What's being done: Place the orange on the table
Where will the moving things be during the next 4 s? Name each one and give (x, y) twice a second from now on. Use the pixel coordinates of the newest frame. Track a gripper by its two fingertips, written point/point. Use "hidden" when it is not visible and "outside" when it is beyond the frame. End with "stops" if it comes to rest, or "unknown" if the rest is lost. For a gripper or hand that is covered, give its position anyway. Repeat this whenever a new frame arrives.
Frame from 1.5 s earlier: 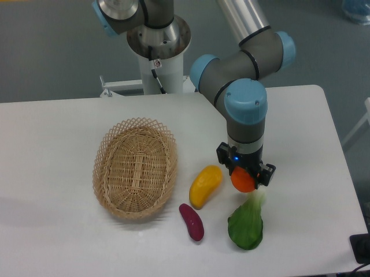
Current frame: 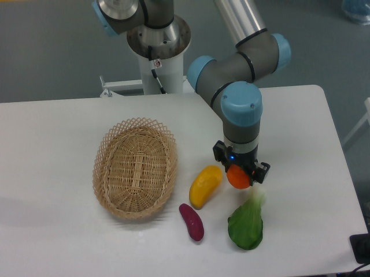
orange: (239, 176) (230, 169) (228, 154) (224, 145) (221, 142) (226, 143) stops
gripper: (247, 180)/(234, 174) (237, 173)/(225, 167) (234, 160)/(224, 152) (228, 149)/(219, 140) (226, 147)/(216, 138) (234, 149)/(214, 131) (244, 156)/(221, 139) (264, 164)/(237, 149) (275, 166)/(246, 150)

